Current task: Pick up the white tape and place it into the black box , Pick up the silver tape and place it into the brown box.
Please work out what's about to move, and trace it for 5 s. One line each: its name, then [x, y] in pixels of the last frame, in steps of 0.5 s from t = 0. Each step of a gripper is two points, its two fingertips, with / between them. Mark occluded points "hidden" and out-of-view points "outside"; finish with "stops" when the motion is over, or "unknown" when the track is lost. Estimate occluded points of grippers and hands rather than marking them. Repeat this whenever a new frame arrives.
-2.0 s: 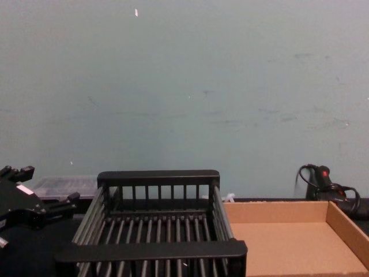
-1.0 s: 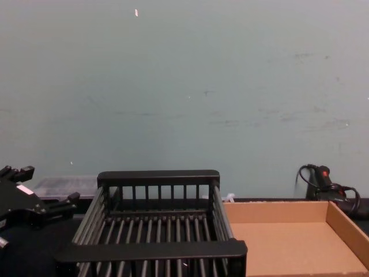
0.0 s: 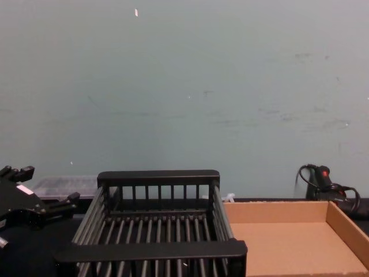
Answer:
white tape roll: hidden hidden [360, 274] [360, 265] [342, 241] [313, 226] [283, 213] [253, 199] [223, 186] [199, 183] [189, 189]
robot's right gripper: outside outside outside outside [365, 215]/outside [331, 200]/[335, 198] [301, 191]/[305, 189] [273, 176]/[278, 175] [242, 166]/[246, 164] [214, 162]/[219, 160] [206, 168]/[210, 167]

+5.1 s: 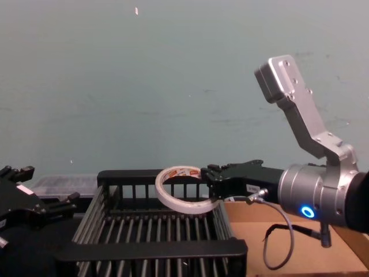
white tape roll: [187, 190] [183, 241] [180, 245] stops
robot's right gripper: [206, 168]/[211, 167] [202, 169]/[214, 165] [192, 171]/[222, 161] [189, 173]/[226, 160] [194, 173]/[231, 161] [202, 182]/[240, 169] [216, 188]/[257, 172] [228, 206]/[271, 187] [234, 239]/[278, 215] outside/[274, 259] outside

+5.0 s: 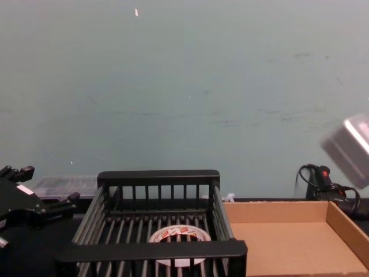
robot's right gripper: outside outside outside outside outside outside outside outside outside outside [231, 268]/[239, 263]

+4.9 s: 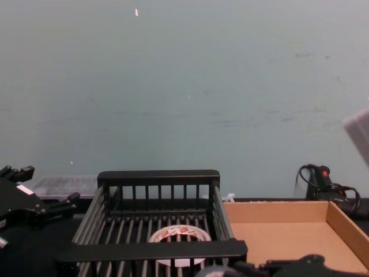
silver tape roll: [219, 275] [229, 260] [242, 234] [260, 220] [276, 211] [293, 205] [298, 203] [294, 204] [287, 204] [288, 222] [291, 240]
robot's right gripper: [228, 274]/[236, 269] [242, 236]/[249, 233] [254, 212]/[263, 209] [273, 198]/[281, 197] [289, 194]/[297, 193] [308, 187]/[316, 187] [311, 187]/[319, 187] [307, 189]/[314, 189] [299, 188]/[306, 188] [299, 188]/[306, 188] [289, 188]/[313, 186]

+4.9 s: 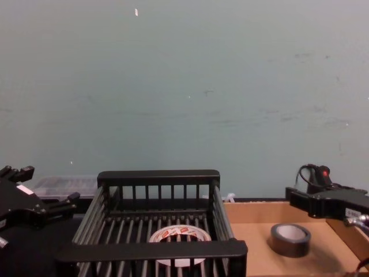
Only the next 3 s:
robot's right gripper: [291, 188]/[312, 187] [282, 189]/[321, 186] [281, 189]/[322, 186] [288, 186]/[331, 181] [299, 195]/[347, 186] [302, 211]/[351, 200] [301, 218]/[350, 207]

